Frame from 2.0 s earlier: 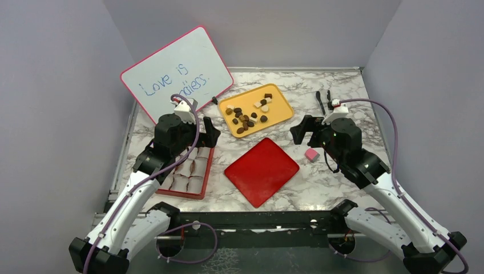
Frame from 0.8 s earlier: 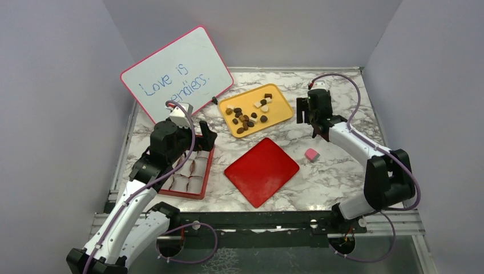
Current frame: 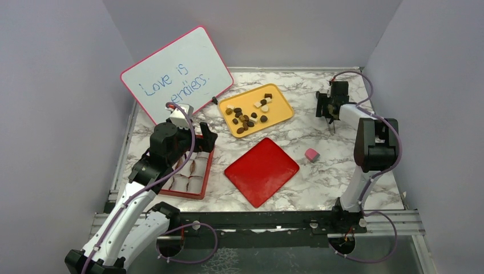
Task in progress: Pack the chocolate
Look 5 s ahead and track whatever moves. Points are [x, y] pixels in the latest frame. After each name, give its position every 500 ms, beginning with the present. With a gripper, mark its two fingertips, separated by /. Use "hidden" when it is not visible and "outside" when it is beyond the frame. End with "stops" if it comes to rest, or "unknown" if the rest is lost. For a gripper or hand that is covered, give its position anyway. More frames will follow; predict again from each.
black-tipped metal tongs: [328, 111] [328, 111] [326, 112] [326, 111] [325, 111] [320, 112] [312, 112] [286, 114] [267, 126] [259, 135] [261, 135]
robot's left gripper: [194, 130]/[216, 134] [194, 130]/[216, 134] [194, 130]/[216, 134] [195, 130]/[217, 134] [195, 130]/[216, 134] [194, 131]/[216, 135] [193, 131]/[216, 134] [200, 118]/[222, 119] [213, 95]/[234, 94] [220, 107]/[240, 106] [222, 117]/[241, 116]
robot's right gripper: [320, 114]/[334, 115] [321, 117]/[332, 118] [321, 117]/[330, 117] [322, 116]/[330, 116] [322, 116]/[330, 117] [323, 118]/[328, 118] [311, 117]/[317, 118] [286, 120]/[291, 118] [268, 134]/[272, 131] [260, 140]/[264, 137] [261, 134]/[265, 131]

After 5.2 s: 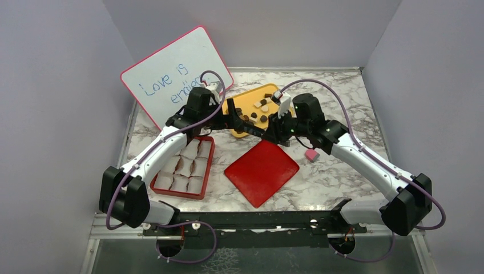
black-tipped metal tongs: [262, 135] [268, 129] [274, 119] [273, 121] [273, 124] [272, 125] [271, 126] [269, 127] [267, 126] [264, 126] [239, 155]
round dark chocolate: [263, 119] [263, 119] [263, 119] [263, 119] [263, 119] [263, 119] [261, 119] [258, 118] [254, 115] [250, 113] [218, 145]
robot's left gripper: [222, 122]/[241, 122] [216, 123]/[236, 124] [197, 131]/[219, 134] [184, 128]/[207, 130] [183, 128]/[206, 130] [183, 129]/[207, 130] [183, 129]/[207, 130] [183, 129]/[207, 130] [182, 129]/[205, 130] [179, 128]/[202, 129] [159, 124]/[185, 121]
robot's right gripper: [263, 136]/[267, 133] [268, 133]/[273, 129] [273, 122]/[280, 119] [272, 126]/[279, 122] [272, 126]/[279, 123] [271, 127]/[278, 124] [271, 129]/[277, 126] [272, 131]/[277, 128] [272, 129]/[275, 127] [265, 129]/[268, 127] [237, 162]/[240, 159]

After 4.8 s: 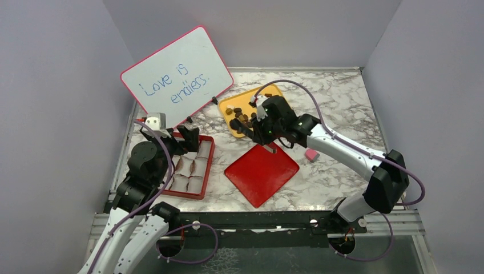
black-tipped metal tongs: [253, 135] [224, 177] [218, 185] [218, 185] [222, 177] [228, 163] [252, 135] [259, 131] [259, 134] stops
round dark chocolate: [235, 123] [199, 171] [194, 181] [195, 180] [197, 184] [198, 189] stops
robot's left gripper: [173, 128]/[197, 127] [151, 121]/[176, 118] [147, 123]/[173, 119] [147, 123]/[173, 119] [147, 123]/[173, 119] [151, 126]/[176, 122] [160, 133]/[184, 130] stops
robot's right gripper: [254, 140]/[257, 138] [229, 177]/[231, 174] [221, 189]/[223, 186] [221, 189]/[224, 184] [221, 189]/[225, 183] [224, 175]/[228, 170] [250, 138]/[256, 135] [259, 137]/[264, 134] [258, 139]/[262, 137] stops

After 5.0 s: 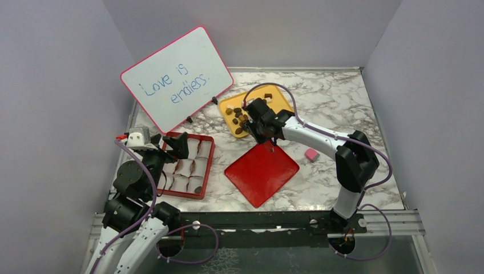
black-tipped metal tongs: [259, 135] [259, 133] [247, 139] [229, 158] [212, 179] [204, 181] [204, 185] [205, 185] [205, 182] [217, 164] [245, 141]
rectangular brown chocolate: [244, 125] [244, 120] [227, 126] [202, 149] [185, 174] [178, 178] [178, 184] [181, 186] stops
robot's left gripper: [160, 133]/[185, 132] [160, 134]/[185, 132] [158, 133]/[183, 130] [149, 135]/[174, 129] [139, 138]/[164, 130] [137, 139]/[162, 131] [136, 139]/[161, 131] [137, 139]/[162, 131] [137, 139]/[162, 131] [138, 139]/[163, 131] [151, 136]/[176, 131]
robot's right gripper: [257, 140]/[261, 138] [259, 137]/[262, 136] [250, 142]/[253, 140] [232, 162]/[234, 160] [217, 181]/[218, 178] [210, 185]/[211, 182] [209, 189]/[211, 186] [208, 189]/[210, 184] [208, 187]/[210, 181] [214, 168]/[218, 163] [246, 145]/[251, 140]

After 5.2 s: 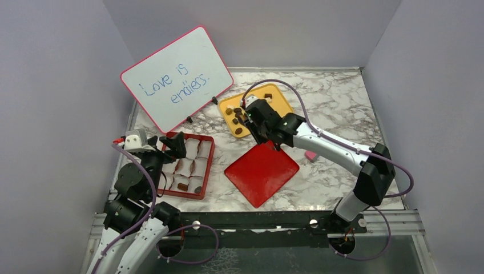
black-tipped metal tongs: [256, 132] [259, 131] [261, 131] [264, 130] [264, 131] [266, 132] [263, 132] [241, 148] [218, 165] [200, 175] [187, 183]
small olive-brown chocolate: hidden hidden hidden [250, 123] [252, 122] [253, 121] [247, 119] [220, 136] [192, 156] [173, 170] [161, 180]
robot's left gripper: [157, 135]/[181, 132] [158, 135]/[182, 132] [158, 135]/[183, 132] [158, 135]/[183, 132] [158, 135]/[183, 132] [158, 135]/[183, 132] [159, 135]/[183, 132] [154, 135]/[179, 131] [138, 132]/[163, 126] [130, 134]/[156, 126] [126, 136]/[152, 128]
robot's right gripper: [257, 136]/[262, 132] [269, 131]/[275, 128] [268, 135]/[273, 132] [266, 135]/[271, 132] [266, 135]/[269, 133] [267, 134]/[270, 132] [265, 136]/[268, 135] [246, 147]/[248, 145] [219, 171]/[221, 169] [198, 180]/[200, 178] [190, 188]/[191, 185]

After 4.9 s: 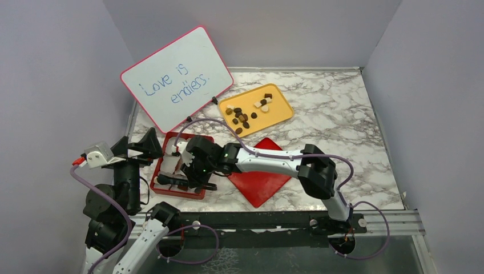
black-tipped metal tongs: [187, 182] [187, 185] [189, 183] [197, 171] [219, 150] [254, 129] [261, 129] [260, 131] [258, 129] stops
robot's left gripper: [126, 135]/[152, 127] [125, 136]/[151, 128] [123, 137]/[149, 128] [123, 137]/[149, 128] [144, 139]/[169, 133] [158, 136]/[183, 133] stops
robot's right gripper: [190, 187]/[192, 184] [190, 189]/[192, 185] [192, 188]/[195, 183] [192, 180]/[194, 175] [214, 158]/[218, 153] [251, 135]/[256, 131] [260, 133]/[265, 130] [260, 136]/[265, 133] [258, 134]/[263, 131] [257, 134]/[261, 131] [257, 138]/[262, 135]

